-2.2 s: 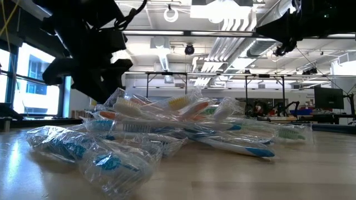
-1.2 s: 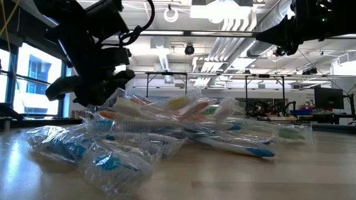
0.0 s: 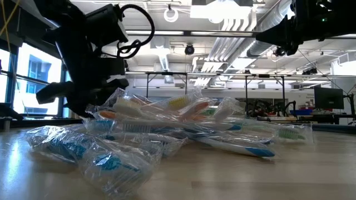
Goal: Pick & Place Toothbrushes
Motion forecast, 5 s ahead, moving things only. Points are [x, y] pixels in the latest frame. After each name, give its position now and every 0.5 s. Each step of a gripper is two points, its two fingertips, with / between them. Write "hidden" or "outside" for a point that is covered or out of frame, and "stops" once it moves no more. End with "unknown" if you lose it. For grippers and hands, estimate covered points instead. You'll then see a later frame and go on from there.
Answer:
wrapped orange and white toothbrush: [126, 118] [123, 119] [117, 119] [114, 110] [109, 104] [105, 101] [103, 80] [103, 50] [103, 38] [105, 36] [110, 42]
wrapped blue and white toothbrush: [218, 142] [211, 143] [199, 144] stops
wrapped green and white toothbrush: [260, 129] [265, 130] [275, 130] [279, 131] stops
robot's left gripper: [112, 126]/[100, 130] [108, 128]/[102, 130] [107, 127]/[103, 128] [107, 103]/[104, 104] [96, 98]/[94, 99] [94, 98]/[93, 99] [95, 81]/[95, 81] [96, 51]/[96, 51] [98, 42]/[99, 42] [102, 39]/[103, 39] [103, 44]/[104, 44]

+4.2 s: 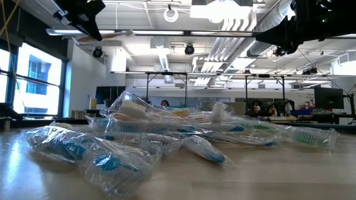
wrapped orange and white toothbrush: [104, 36] [106, 37] [113, 46] [120, 56] [126, 64] [130, 72] [131, 87] [132, 99] [132, 104] hidden hidden
robot's left gripper: [100, 39]/[101, 39] [102, 39]/[103, 39] [103, 56]/[105, 56] [118, 62]/[119, 62] [121, 67]/[122, 67] [128, 78]/[128, 78] [129, 91]/[130, 91] [129, 102]/[130, 102] [128, 103]/[131, 103] [127, 102]/[132, 102] [132, 96]/[134, 95]

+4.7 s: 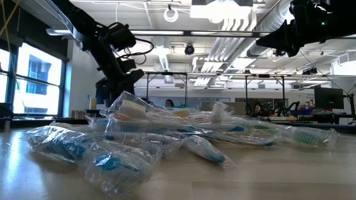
robot's left gripper: [130, 101]/[135, 100] [133, 96]/[133, 96] [136, 93]/[137, 93] [131, 77]/[132, 77] [124, 58]/[124, 57] [112, 41]/[112, 41] [106, 32]/[106, 32] [106, 32]/[105, 32] [104, 35]/[104, 35] [104, 35]/[104, 35] [107, 50]/[107, 50]

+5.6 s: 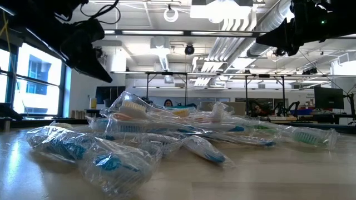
robot's left gripper: [112, 80]/[112, 80] [111, 90]/[111, 90] [111, 90]/[111, 90] [111, 90]/[112, 89] [110, 91]/[113, 89] [110, 92]/[112, 90] [114, 108]/[116, 107] [109, 122]/[111, 122] [109, 122]/[110, 122] [106, 124]/[108, 124] [99, 127]/[102, 127]
robot's right gripper: [256, 41]/[256, 41] [256, 41]/[256, 41] [256, 41]/[256, 41] [256, 42]/[256, 42] [256, 43]/[256, 43] [256, 44]/[256, 44] [256, 44]/[256, 44] [256, 45]/[256, 45] [256, 46]/[256, 46] [257, 49]/[257, 49] [257, 49]/[257, 49]

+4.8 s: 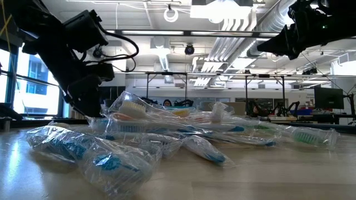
wrapped pale orange toothbrush: [88, 127] [88, 127] [88, 127] [88, 127] [84, 122] [83, 95] [111, 46] [124, 42] [134, 63] [133, 83] [133, 98]
robot's left gripper: [103, 125]/[105, 125] [94, 129]/[96, 130] [93, 129]/[96, 130] [92, 131]/[93, 131] [88, 130]/[88, 130] [86, 94]/[86, 94] [117, 40]/[117, 40] [129, 39]/[130, 38] [138, 66]/[138, 66] [133, 84]/[134, 84] [137, 97]/[137, 97]

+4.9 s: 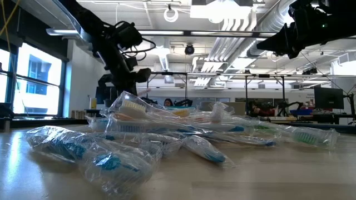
robot's left gripper: [135, 96]/[136, 96] [136, 102]/[137, 102] [132, 103]/[140, 102] [133, 102]/[141, 102] [138, 94]/[143, 94] [138, 76]/[139, 76] [127, 67]/[127, 67] [119, 48]/[119, 48] [115, 47]/[115, 47] [115, 40]/[115, 40] [108, 44]/[108, 44]
robot's right gripper: [257, 47]/[257, 47] [257, 48]/[257, 48] [257, 48]/[257, 48] [257, 48]/[257, 48] [257, 48]/[257, 48] [257, 48]/[257, 48] [257, 48]/[257, 48] [257, 49]/[257, 49] [256, 45]/[256, 45] [256, 37]/[256, 37] [247, 47]/[247, 47]

